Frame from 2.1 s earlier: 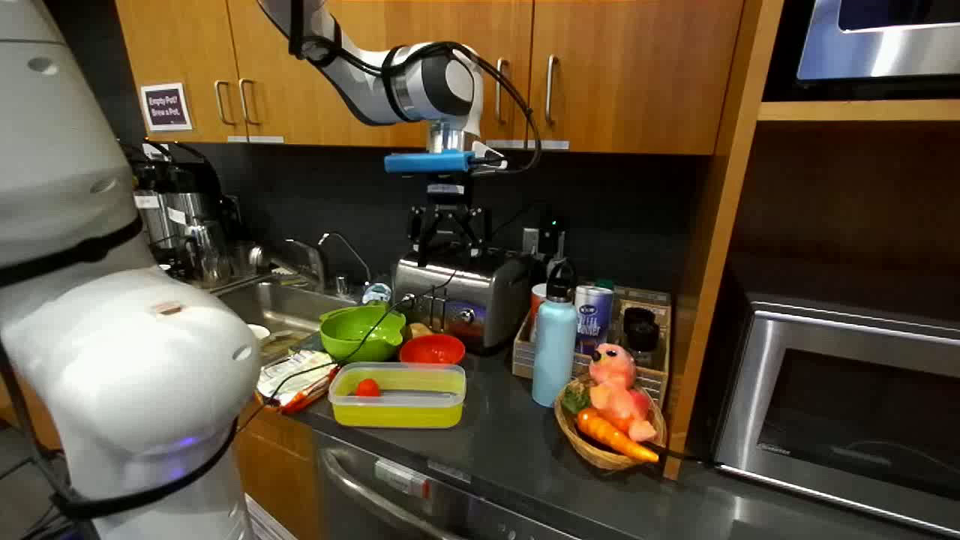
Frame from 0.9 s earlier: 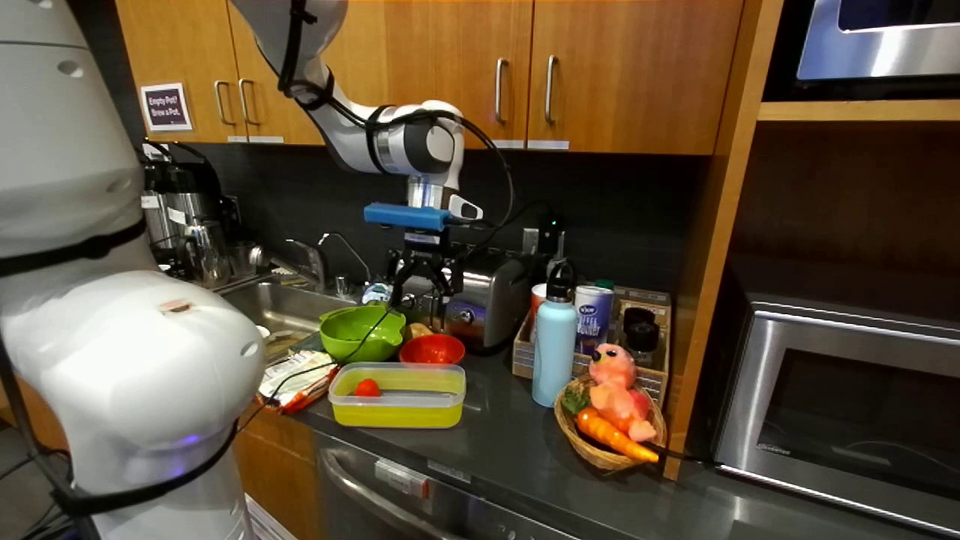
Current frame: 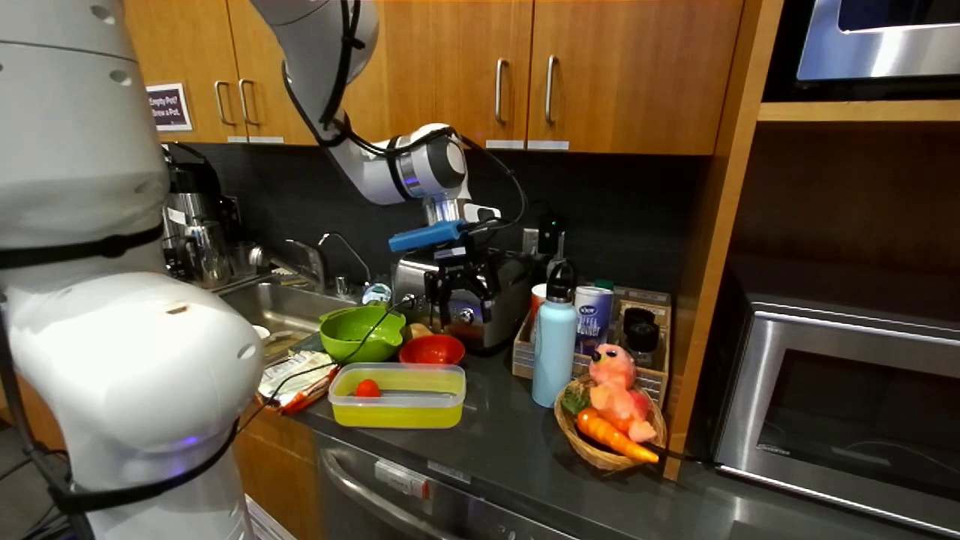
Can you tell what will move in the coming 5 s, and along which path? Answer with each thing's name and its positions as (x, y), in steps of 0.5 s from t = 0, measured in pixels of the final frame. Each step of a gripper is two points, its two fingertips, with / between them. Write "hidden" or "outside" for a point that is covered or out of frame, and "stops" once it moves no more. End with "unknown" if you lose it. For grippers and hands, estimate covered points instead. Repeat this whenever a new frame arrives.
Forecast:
gripper: (486, 322)/(448, 325) (497, 312)/(461, 316) (483, 326)/(446, 321) (465, 348)/(428, 336) (463, 366)/(425, 353) (476, 368)/(438, 360) (483, 367)/(444, 362) (485, 368)/(446, 363) (485, 368)/(446, 363) (496, 362)/(458, 360) (493, 370)/(460, 367)

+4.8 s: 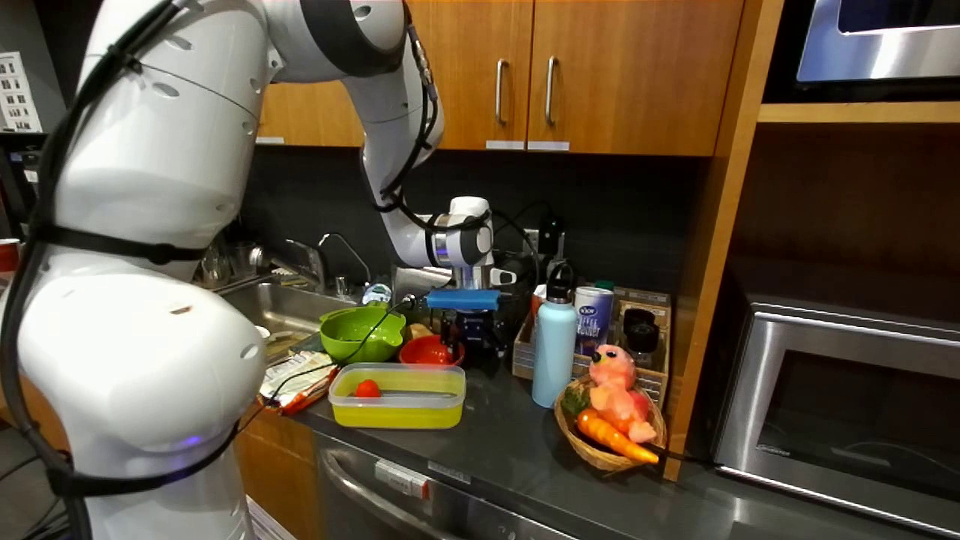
red bowl: (432, 354) (439, 356) (439, 356) (440, 357) (440, 353) (437, 348) (437, 334) (427, 320) (412, 306) (399, 298) (387, 291)
blue bowl: (432, 363) (439, 363) (439, 364) (440, 365) (441, 362) (439, 357) (438, 344) (430, 331) (415, 316) (402, 307) (391, 300)
gripper: (497, 366)/(459, 363) (483, 376)/(462, 373) (469, 374)/(463, 373) (470, 374)/(466, 372) (471, 367)/(468, 366) (470, 361)/(467, 360) (472, 346)/(468, 345) (463, 331)/(460, 330) (446, 315)/(442, 314) (439, 303)/(436, 303) (424, 298)/(420, 298)

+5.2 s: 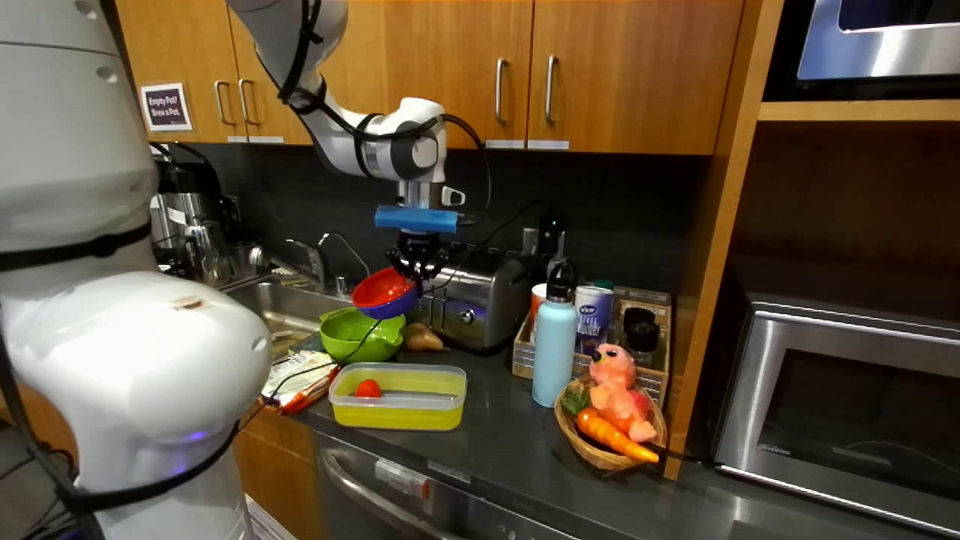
red bowl: (382, 289) (368, 288) (360, 291) (357, 292) (354, 294) (355, 295) (370, 292) (378, 290) (369, 288) (367, 288) (378, 294)
blue bowl: (387, 299) (371, 297) (363, 300) (360, 301) (357, 303) (358, 304) (373, 302) (380, 299) (373, 297) (371, 296) (382, 302)
gripper: (420, 296)/(417, 296) (406, 293)/(402, 293) (398, 295)/(394, 295) (395, 294)/(392, 295) (391, 296)/(388, 296) (390, 297)/(387, 298) (408, 293)/(405, 293) (419, 292)/(416, 292) (404, 287)/(400, 287) (405, 284)/(402, 285) (411, 290)/(408, 291)

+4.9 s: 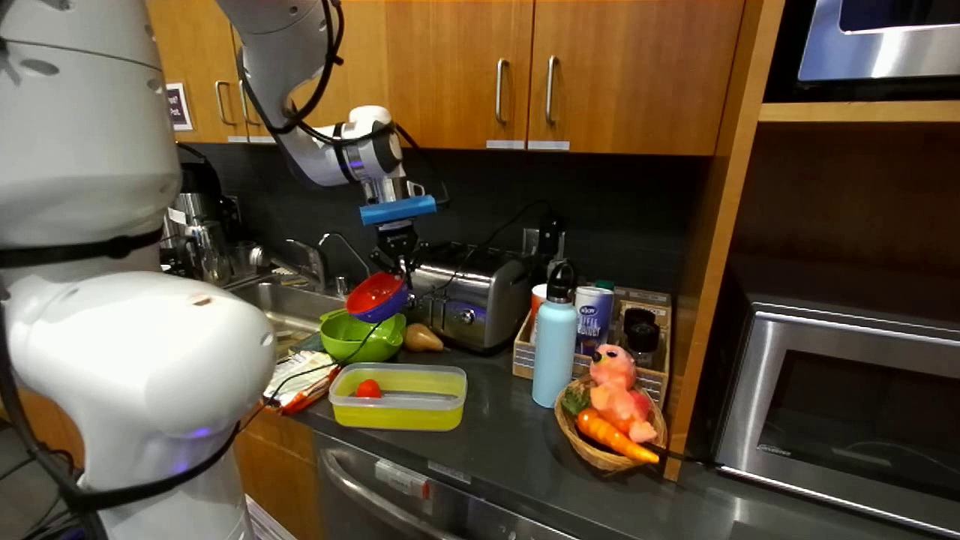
red bowl: (375, 294) (385, 296) (395, 297) (405, 299) (407, 304) (408, 321) (412, 326) (429, 334) (437, 338) (441, 344) (442, 351)
blue bowl: (379, 301) (390, 303) (400, 305) (410, 306) (411, 313) (413, 330) (417, 335) (432, 343) (440, 346) (444, 351) (446, 359)
gripper: (411, 289)/(408, 289) (412, 292)/(408, 293) (424, 295)/(420, 296) (442, 297)/(438, 298) (446, 306)/(442, 306) (447, 325)/(444, 325) (449, 331)/(445, 330) (465, 338)/(462, 338) (472, 342)/(469, 341) (474, 347)/(471, 347) (475, 356)/(472, 356)

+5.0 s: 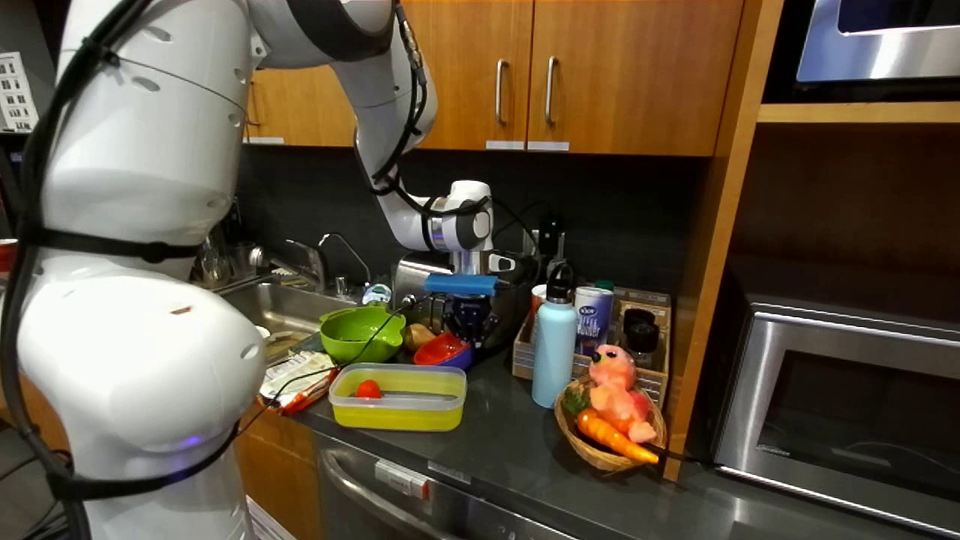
toy strawberry: (367, 391) (367, 391) (367, 391) (367, 391) (367, 391) (367, 391) (367, 391) (367, 391) (369, 391) (380, 391) (391, 390)
gripper: (475, 356)/(472, 356) (479, 361)/(468, 360) (482, 355)/(452, 351) (443, 344)/(404, 337) (412, 360)/(374, 347) (395, 378)/(359, 360) (390, 380)/(356, 360) (390, 393)/(356, 373) (391, 402)/(362, 383) (385, 398)/(375, 392) (396, 399)/(376, 386)

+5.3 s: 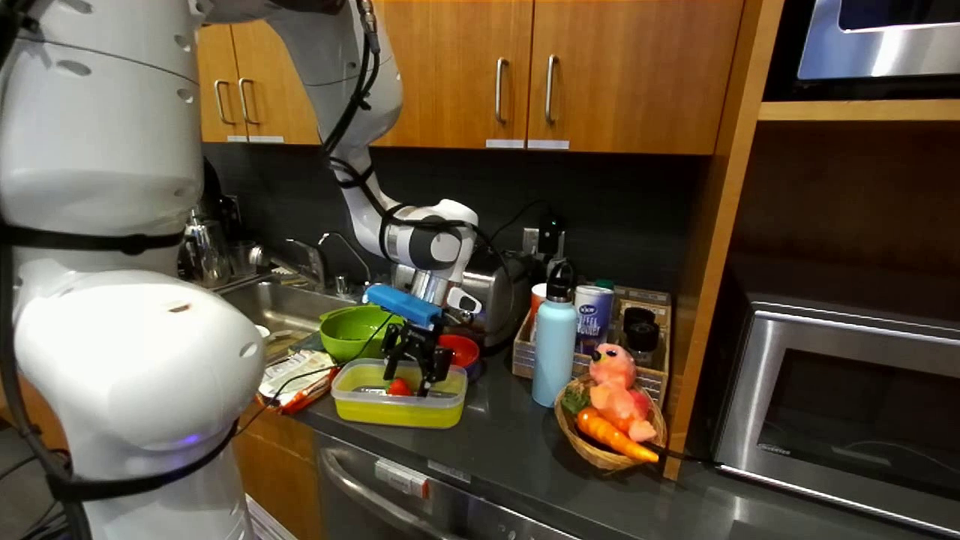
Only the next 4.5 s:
yellow plastic container: (399, 395) (399, 395) (399, 395) (399, 395) (399, 395) (392, 399) (390, 399) (389, 398) (378, 409) (381, 405)
toy strawberry: (399, 390) (398, 389) (398, 388) (398, 388) (398, 388) (388, 394) (387, 395) (384, 393) (360, 417) (352, 425)
metal utensil: (403, 393) (403, 393) (403, 393) (403, 393) (403, 393) (394, 397) (393, 397) (391, 397) (379, 405) (381, 402)
gripper: (420, 398)/(390, 381) (447, 384)/(414, 367) (451, 383)/(419, 365) (453, 400)/(424, 381) (440, 403)/(430, 396) (438, 405)/(427, 397) (440, 416)/(415, 395) (435, 414)/(419, 401) (430, 408)/(427, 406) (431, 406)/(428, 403)

